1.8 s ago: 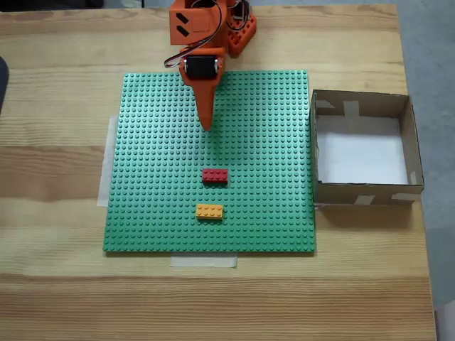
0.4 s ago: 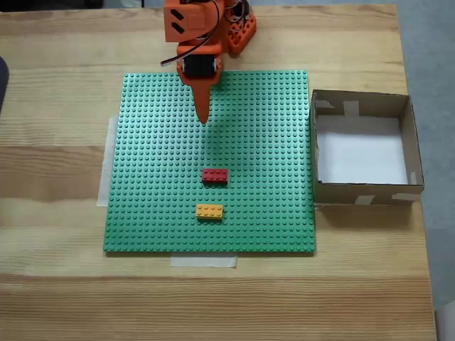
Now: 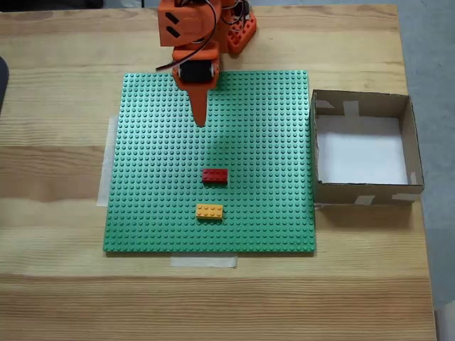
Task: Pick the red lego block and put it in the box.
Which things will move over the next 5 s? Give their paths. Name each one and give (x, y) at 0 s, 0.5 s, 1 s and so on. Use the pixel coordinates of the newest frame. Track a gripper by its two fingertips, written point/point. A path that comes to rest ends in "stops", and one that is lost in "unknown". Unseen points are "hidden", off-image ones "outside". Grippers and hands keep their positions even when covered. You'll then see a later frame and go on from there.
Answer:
gripper: (201, 130)/(201, 130) (201, 146)/(201, 146) (203, 154)/(203, 154) (206, 158)/(206, 158) (203, 163)/(203, 163) (201, 162)/(197, 179) (204, 164)/(200, 184) (223, 161)/(221, 179) (222, 160)/(221, 179) (223, 162)/(221, 181) (219, 165)/(216, 183)

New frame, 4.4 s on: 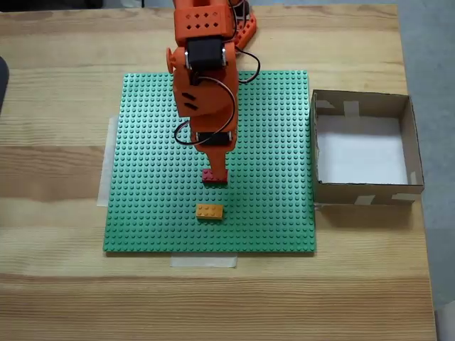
red lego block: (215, 175) (215, 175) (215, 175) (215, 175) (215, 175) (215, 175) (215, 172) (214, 170) (210, 160) (222, 147) (257, 139)
gripper: (223, 162)/(221, 180) (220, 163)/(217, 182) (217, 168)/(214, 187) (215, 170)/(212, 190) (215, 171)/(212, 190) (215, 173)/(213, 190) (215, 172)/(214, 181) (213, 171)/(212, 179) (208, 167)/(207, 175) (212, 147)/(212, 154) (251, 139)/(253, 145)

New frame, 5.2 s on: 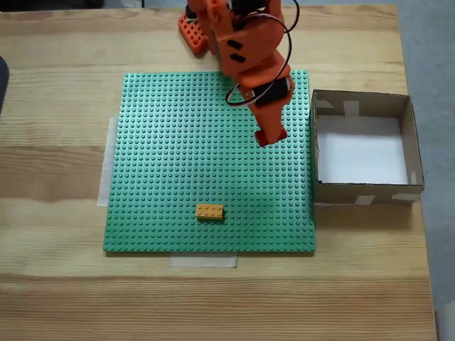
red lego block: (271, 136) (305, 124) (339, 112) (368, 105) (369, 117) (363, 133) (363, 144) (367, 151) (370, 155) (372, 163) (372, 168)
gripper: (269, 136)/(273, 142) (308, 125)/(313, 130) (351, 109)/(358, 112) (370, 103)/(378, 107) (372, 116)/(379, 120) (364, 134)/(371, 139) (365, 144)/(372, 149) (370, 152)/(377, 158) (373, 156)/(380, 161) (374, 157)/(385, 166) (379, 158)/(395, 170)

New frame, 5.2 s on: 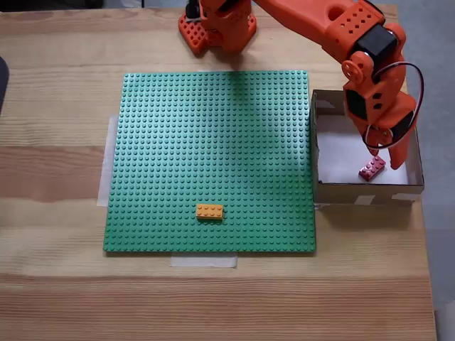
gripper: (384, 159)/(399, 169) (396, 140)/(409, 146) (379, 129)/(387, 132) (306, 152)/(307, 153) (217, 167)/(217, 167) (191, 144)/(191, 144) (189, 130)/(189, 130) (195, 129)/(195, 129) (198, 132)/(198, 132) (201, 132)/(201, 132) (203, 131)/(203, 131)

